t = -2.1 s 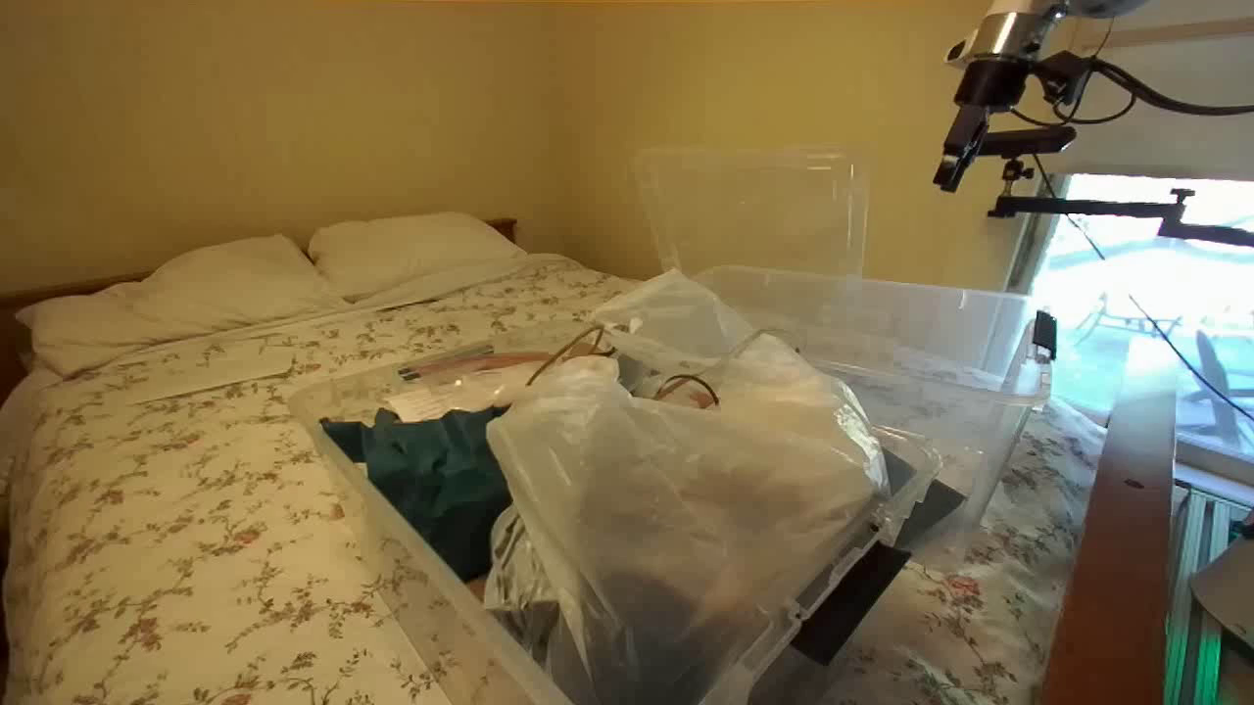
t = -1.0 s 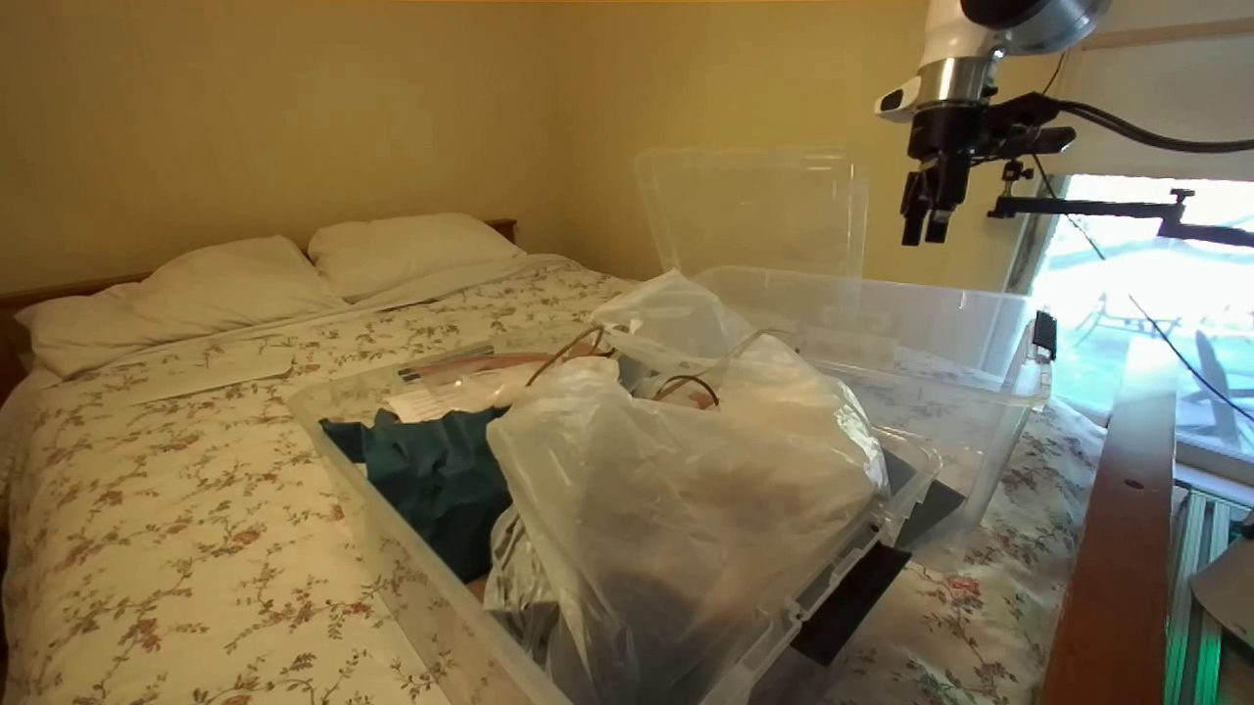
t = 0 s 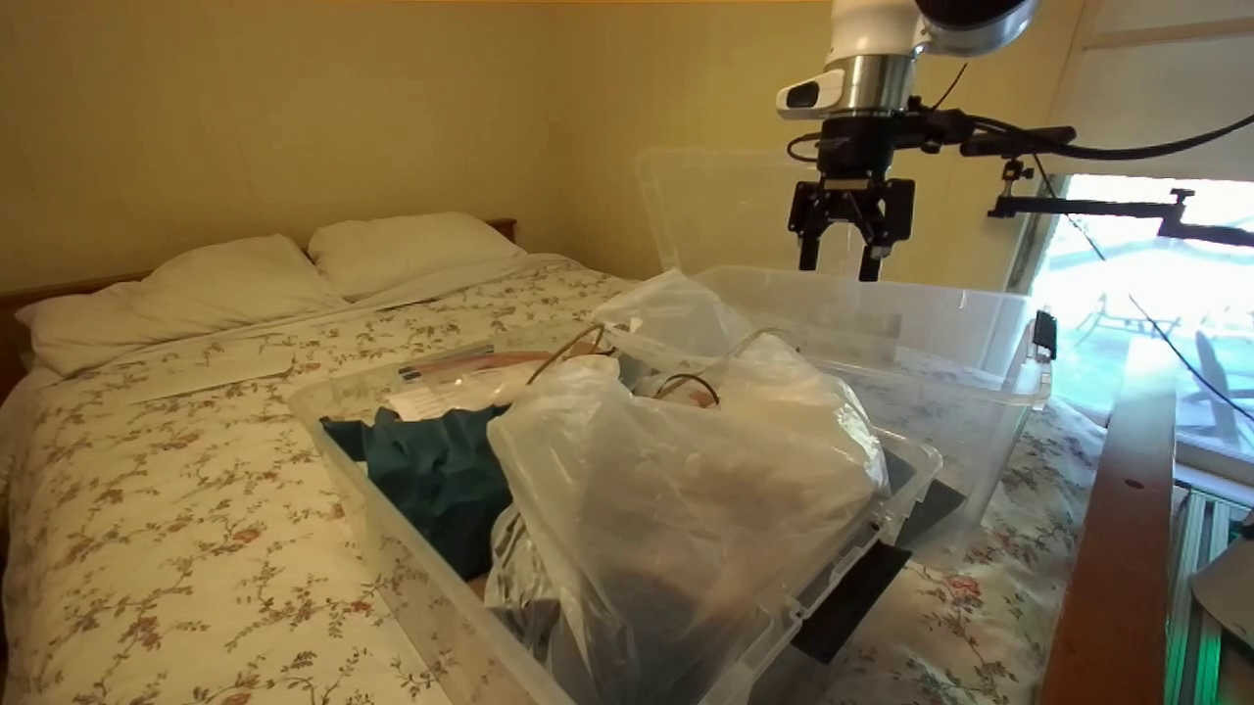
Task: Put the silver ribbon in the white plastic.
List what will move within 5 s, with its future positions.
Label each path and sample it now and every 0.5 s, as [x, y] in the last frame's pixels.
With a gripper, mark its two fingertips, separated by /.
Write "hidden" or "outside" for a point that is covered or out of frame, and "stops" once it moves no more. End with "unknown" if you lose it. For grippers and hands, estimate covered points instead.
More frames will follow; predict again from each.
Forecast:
shiny metallic ribbon: [735, 372] [735, 372] [735, 372] [735, 372] [736, 368] [735, 358] [736, 319] [732, 302] [726, 315] [698, 328] [668, 339]
gripper: [810, 270]/[865, 281] [803, 292]/[861, 302] [791, 334]/[851, 344] [777, 352]/[819, 359] [781, 340]/[789, 341] [774, 323]/[774, 323] [790, 247]/[791, 247] [791, 207]/[792, 207] [745, 228]/[746, 228] [596, 351]/[598, 351] [453, 314]/[454, 315]

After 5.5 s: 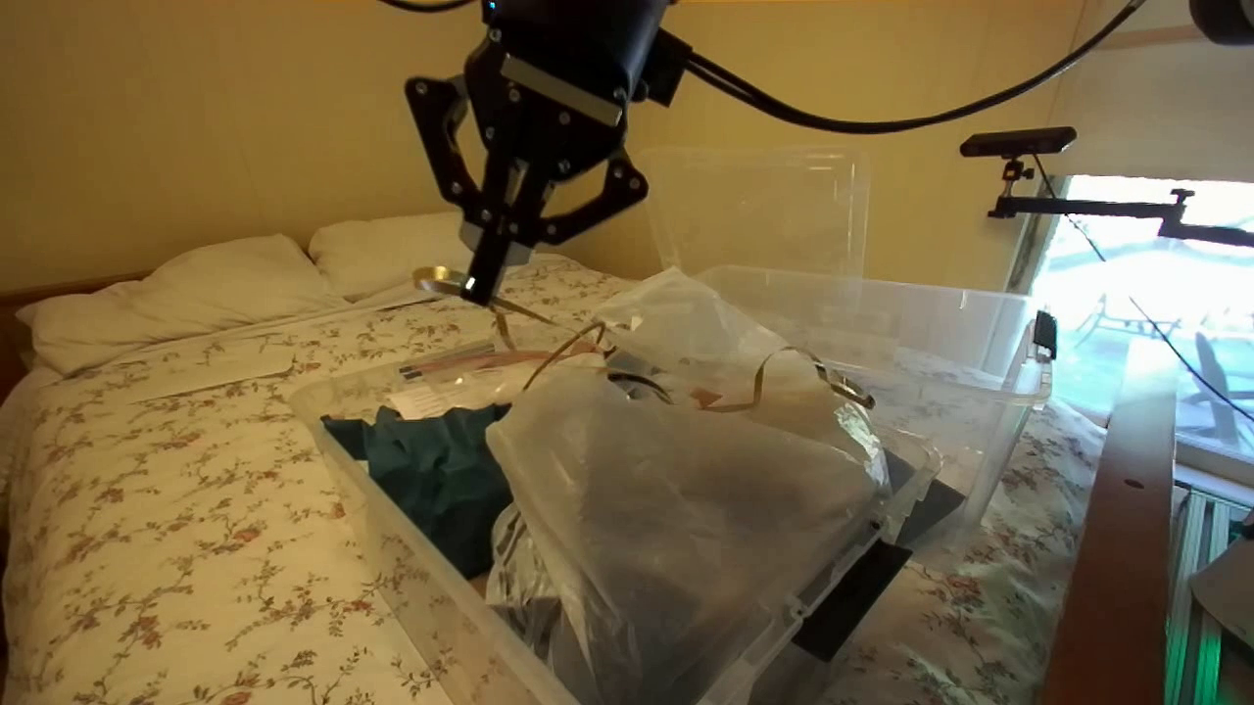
shiny metallic ribbon: [639, 351] [691, 365] [743, 380] [763, 386] [761, 386] [760, 386] [760, 386] [760, 386] [760, 386] [762, 384] [761, 374]
gripper: [474, 299]/[475, 299] [640, 305]/[642, 306] [730, 359]/[731, 359] [678, 403]/[679, 403] [659, 362]/[713, 369] [711, 274]/[835, 272] [709, 314]/[818, 304] [708, 338]/[812, 327] [731, 372]/[799, 364] [758, 375]/[774, 373] [757, 359]/[758, 359]

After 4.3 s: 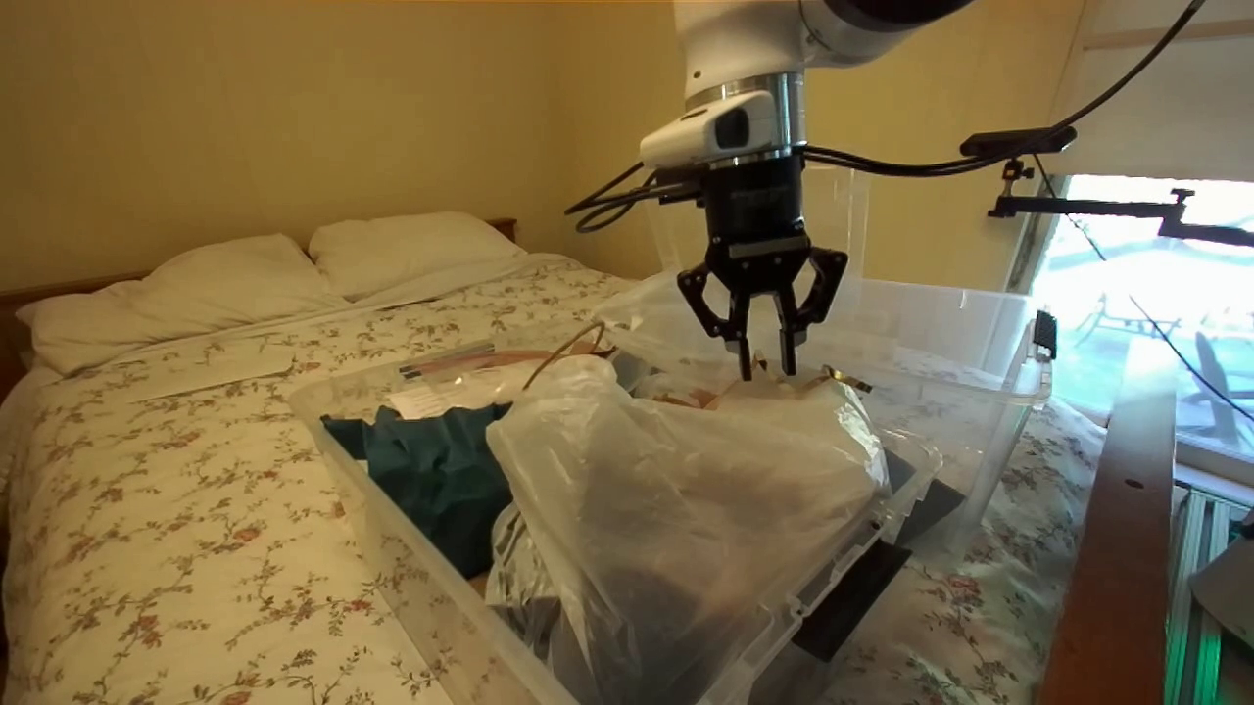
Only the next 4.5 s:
shiny metallic ribbon: [760, 386] [764, 381] [754, 361] [666, 344] [657, 353] [669, 370] [686, 396] [700, 409] stops
gripper: [745, 375]/[786, 370] [764, 371]/[765, 371] [722, 339]/[724, 339] [607, 304]/[608, 304] [566, 312]/[567, 312] [628, 358]/[629, 358] [686, 436]/[687, 436] [680, 419]/[715, 418] [681, 258]/[787, 268] [690, 164]/[807, 187]

